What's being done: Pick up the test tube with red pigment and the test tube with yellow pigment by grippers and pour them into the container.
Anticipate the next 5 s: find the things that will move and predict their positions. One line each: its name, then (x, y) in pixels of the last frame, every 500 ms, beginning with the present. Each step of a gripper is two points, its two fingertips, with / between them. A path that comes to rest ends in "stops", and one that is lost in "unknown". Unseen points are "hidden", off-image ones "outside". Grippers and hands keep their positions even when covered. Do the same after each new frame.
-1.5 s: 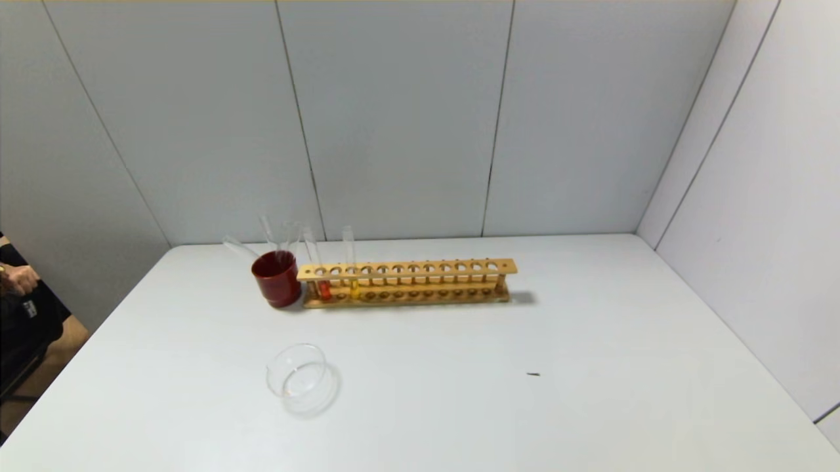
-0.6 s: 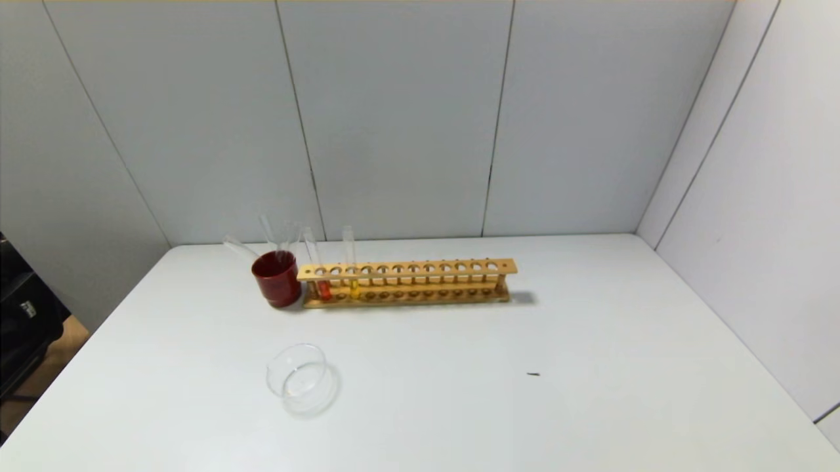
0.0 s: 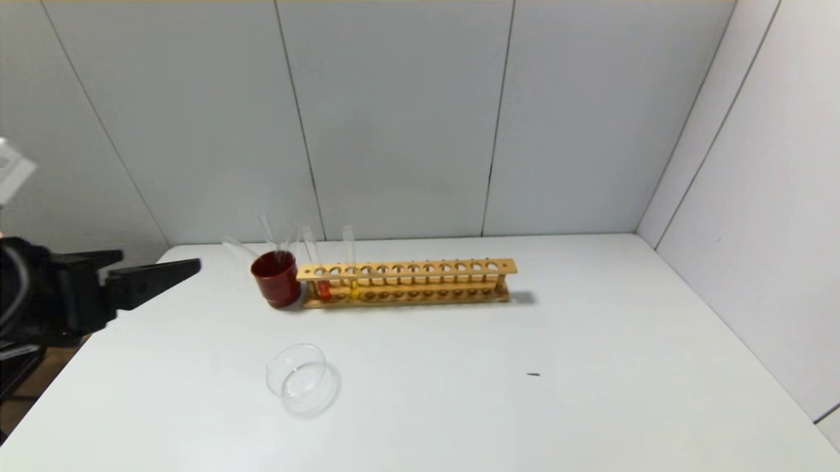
test tube with red pigment: (316, 265) (316, 265) (316, 265) (316, 265) (316, 265) (316, 265) (316, 263) (312, 250) (308, 238) (290, 227) (248, 235)
robot's left gripper: (123, 258)/(192, 264) (231, 252)/(285, 257) (270, 262)/(320, 265) (288, 256)/(335, 253) (292, 248)/(338, 245) (298, 247)/(344, 245) (307, 248)/(334, 247) (315, 250)/(323, 250) (310, 234)/(318, 234) (290, 194)/(299, 195) (247, 217)/(257, 219)

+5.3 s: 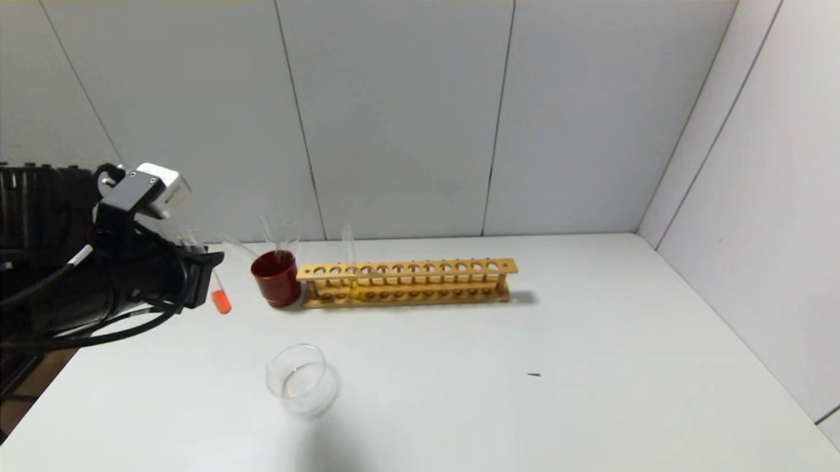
test tube with red pigment: (207, 273) (184, 308) (196, 309) (198, 306) (205, 309) (224, 301) (241, 297) (254, 300) (257, 301) stops
robot's left gripper: (210, 253)/(221, 257) (190, 291)/(200, 297) (212, 304)/(219, 314) (216, 307)/(221, 318) (222, 313)/(223, 325) (237, 311)/(237, 322) (256, 292)/(256, 302) (268, 303)/(267, 312) (271, 307)/(269, 316) (272, 304)/(269, 313) (278, 312)/(274, 320)

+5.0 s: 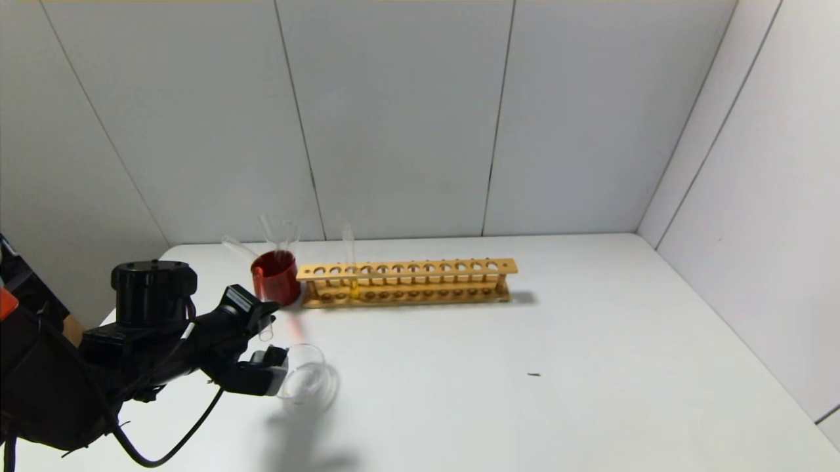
test tube with red pigment: (261, 304) (261, 303) (259, 299) (261, 298) (263, 297) (265, 296) (265, 294) (265, 293) (264, 289) (264, 285) (262, 278)
robot's left gripper: (278, 312)/(274, 320) (277, 311)/(273, 319) (275, 309)/(271, 317) (277, 307)/(272, 314) (278, 307)/(273, 314) (280, 306)/(275, 314) (282, 304)/(277, 311) (279, 302)/(274, 309) (280, 302)/(275, 308) (280, 298)/(275, 304) (277, 290)/(271, 296)

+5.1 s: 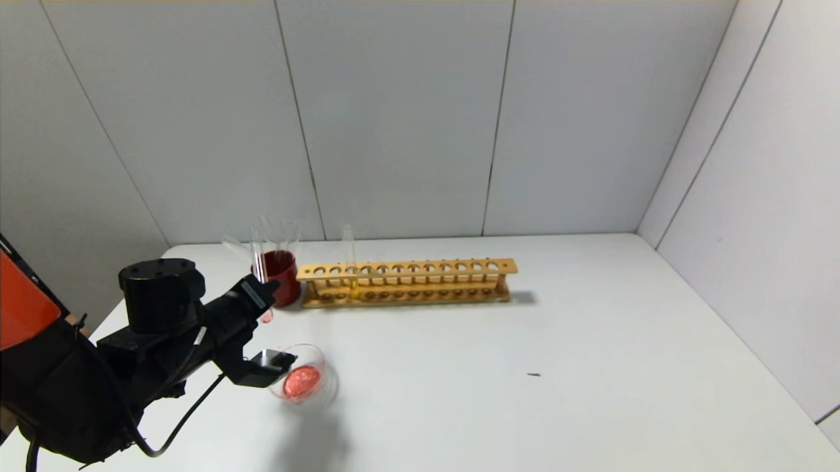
test tube with red pigment: (261, 277) (258, 270) (256, 269) (246, 265) (236, 261) (230, 255) (232, 244) (236, 241) (245, 246) (252, 250) (256, 254)
robot's left gripper: (277, 289)/(271, 295) (275, 285)/(269, 291) (272, 284)/(266, 289) (239, 283)/(237, 292) (215, 269)/(221, 278) (227, 244)/(237, 248) (234, 234)/(245, 235) (223, 222)/(233, 221) (238, 227)/(247, 226) (244, 231)/(253, 230) (248, 234)/(257, 233)

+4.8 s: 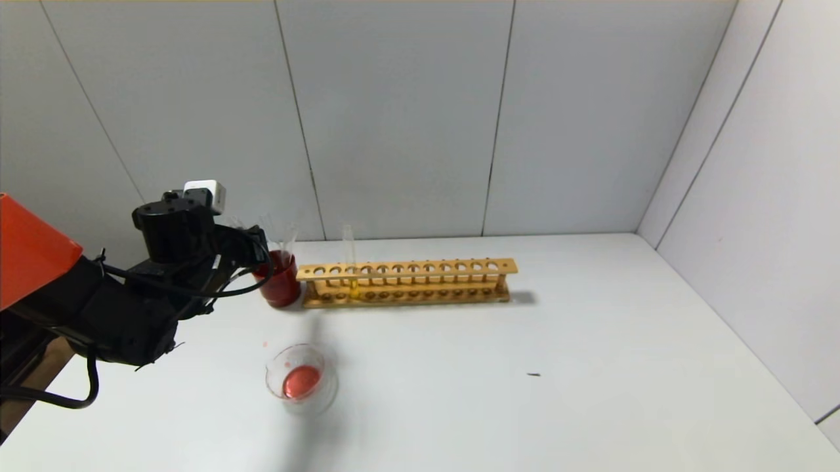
robot's left gripper: (247, 232)/(256, 232) (249, 238)/(258, 237) (251, 242)/(260, 241) (252, 241)/(261, 240) (240, 237)/(273, 234) (225, 226)/(280, 223) (211, 236)/(274, 237) (216, 274)/(283, 276) (258, 266)/(319, 265) (298, 255)/(353, 256) (319, 250)/(369, 252)

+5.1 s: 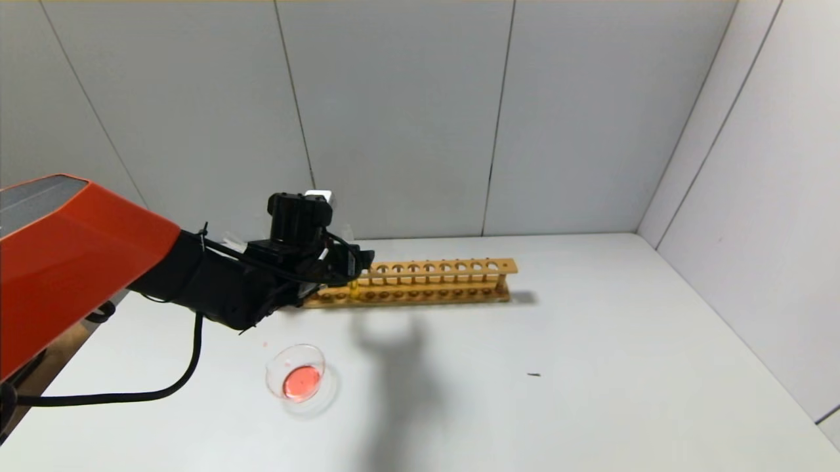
test tube with yellow pigment: (352, 262) (352, 262) (352, 262) (352, 261) (351, 254) (349, 242) (346, 228) (340, 218) (325, 214) (293, 243) (259, 281)
robot's left gripper: (320, 251)/(371, 253) (328, 254)/(377, 257) (343, 257)/(367, 258) (352, 260)/(359, 261) (350, 250)/(358, 251) (349, 238)/(357, 239) (346, 226)/(354, 227) (342, 212)/(350, 213) (328, 211)/(336, 212) (301, 238)/(309, 240) (259, 271)/(268, 274)

